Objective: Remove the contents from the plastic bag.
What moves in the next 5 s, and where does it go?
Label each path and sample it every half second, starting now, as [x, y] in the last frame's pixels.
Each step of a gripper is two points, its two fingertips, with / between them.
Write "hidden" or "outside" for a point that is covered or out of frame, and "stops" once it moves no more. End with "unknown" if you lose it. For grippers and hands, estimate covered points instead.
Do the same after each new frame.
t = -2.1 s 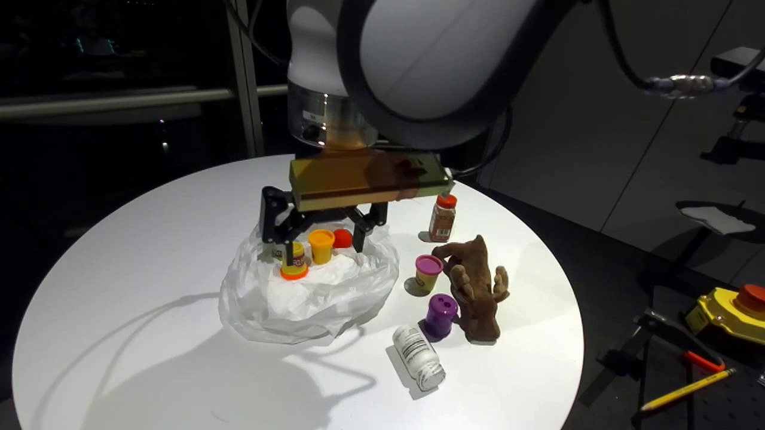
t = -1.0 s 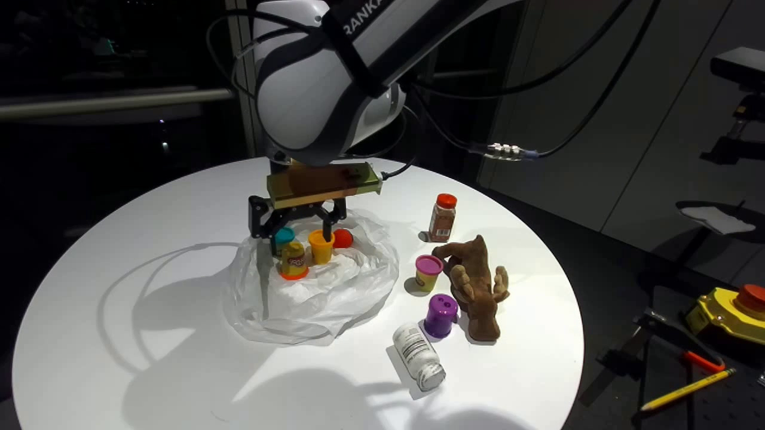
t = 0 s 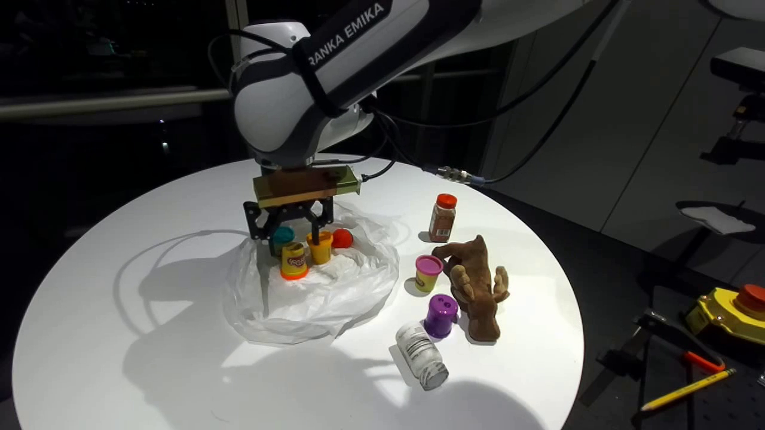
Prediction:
yellow tub with orange lid: [293, 260] [293, 260] [293, 260] [293, 260] [293, 260] [293, 260] [293, 251] [293, 243] [296, 241] [319, 287] [336, 328]
gripper: [315, 242]/[275, 252] [310, 233]/[262, 245] [320, 238]/[272, 246] [331, 244]/[283, 252] [321, 249]/[271, 255] [323, 255]/[276, 259] [305, 256]/[278, 258] [299, 249]/[277, 250] [308, 230]/[283, 232] [336, 278]/[306, 285] [381, 347]/[354, 363]

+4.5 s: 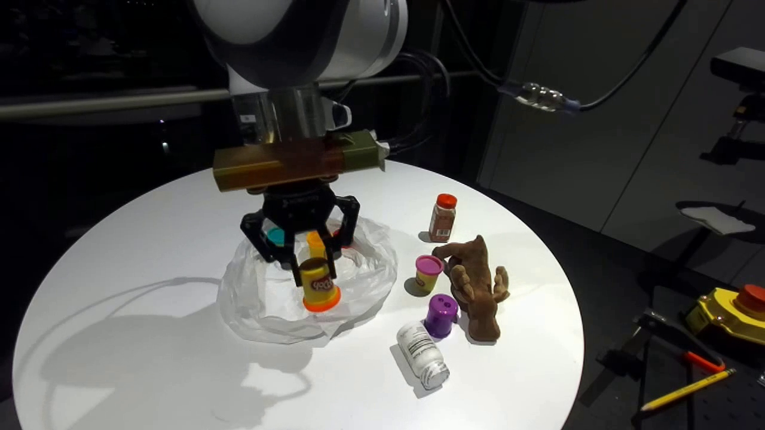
yellow tub with orange lid: [318, 284] [335, 325] [352, 366] [364, 387] [360, 377] [351, 375] stops
gripper: [332, 273]/[303, 281] [379, 340]/[351, 356] [400, 411]/outside [378, 362]/[350, 374] [376, 352]/[340, 365] [382, 233]/[321, 238] [398, 210]/[343, 215] [362, 241]/[307, 241] [352, 255]/[304, 258] [343, 237]/[298, 242] [335, 244]/[311, 247]

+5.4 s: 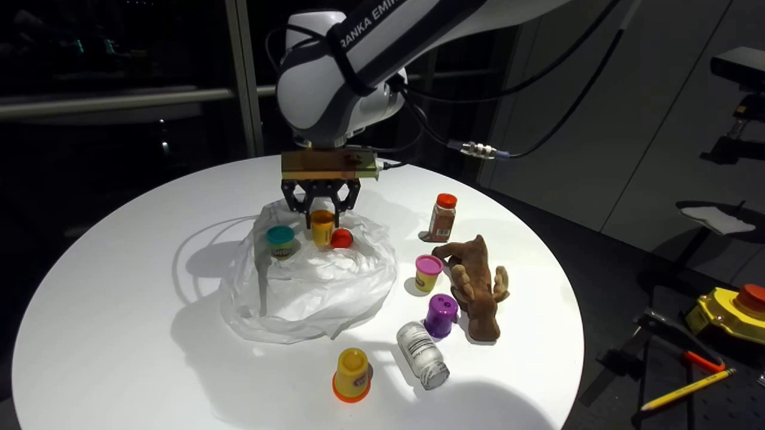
small orange-yellow tub: [322, 228] [357, 189] [394, 187] [410, 205] [413, 225] [415, 233] stops
gripper: [336, 226]/[312, 227] [372, 183]/[347, 182] [411, 186]/[387, 184] [423, 205]/[400, 204] [427, 227]/[405, 227] [430, 219]/[396, 219] [398, 189]/[355, 190] [352, 224]/[308, 237] [333, 232]/[297, 253] [318, 232]/[284, 254] [310, 231]/[276, 252]

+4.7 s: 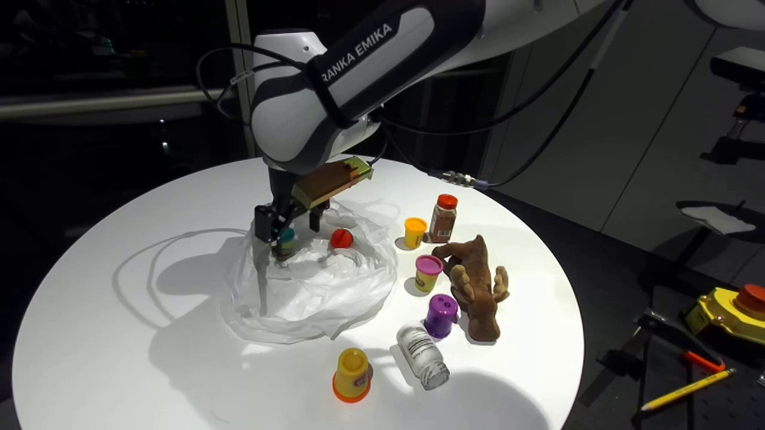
yellow tub with teal lid: [282, 244] [282, 244] [282, 244] [289, 226] [295, 209] [308, 195] [349, 198] [390, 200] [465, 222] [533, 270] [533, 314]
gripper: [314, 230]/[280, 252] [306, 231]/[272, 253] [298, 238]/[273, 253] [286, 236]/[268, 247] [294, 203]/[275, 213] [320, 197]/[299, 206] [335, 208]/[311, 216] [374, 194]/[346, 197] [477, 219]/[447, 226] [588, 279]/[555, 291] [536, 325]/[503, 338]

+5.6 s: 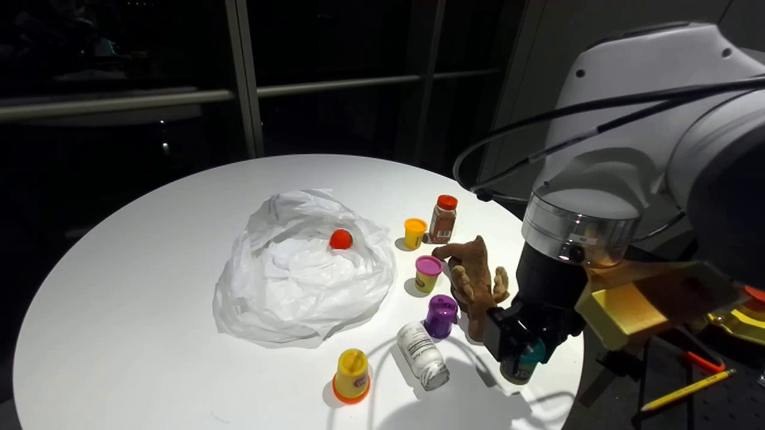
yellow tub with teal lid: [524, 360] [509, 359] [494, 358] [484, 357] stops
gripper: [537, 359]/[509, 370] [520, 351]/[493, 357] [507, 359]/[480, 368] [503, 344]/[467, 361] [506, 300]/[459, 324] [454, 231]/[397, 240] [393, 229]/[336, 226] [364, 246]/[316, 240] [356, 240]/[315, 231] [355, 241]/[318, 231] [353, 239]/[333, 234]

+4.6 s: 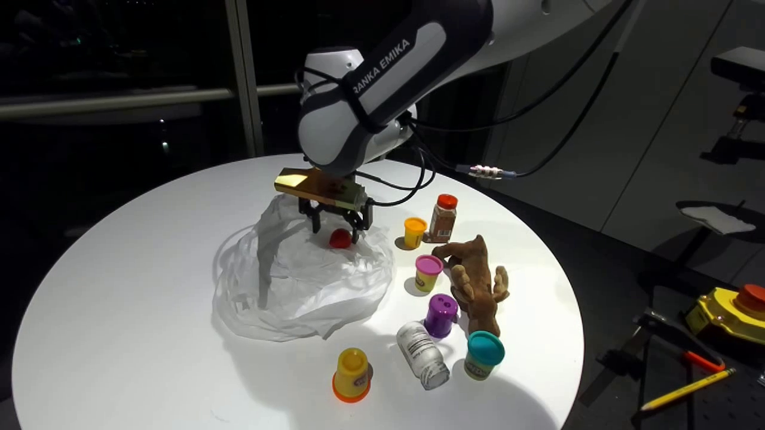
red toy strawberry: [341, 239] [341, 237] [331, 200] [330, 149] [400, 186] [470, 242] [477, 240] [431, 251] [374, 314] [329, 377] [306, 399]
gripper: [356, 241]/[320, 232] [354, 238]/[334, 233] [343, 202]/[323, 196] [343, 146]/[319, 138] [417, 188]/[392, 185] [492, 248]/[465, 246] [495, 234]/[467, 232] [451, 249]/[415, 247] [390, 310]/[349, 315] [347, 371]/[305, 385] [324, 390]/[283, 409]

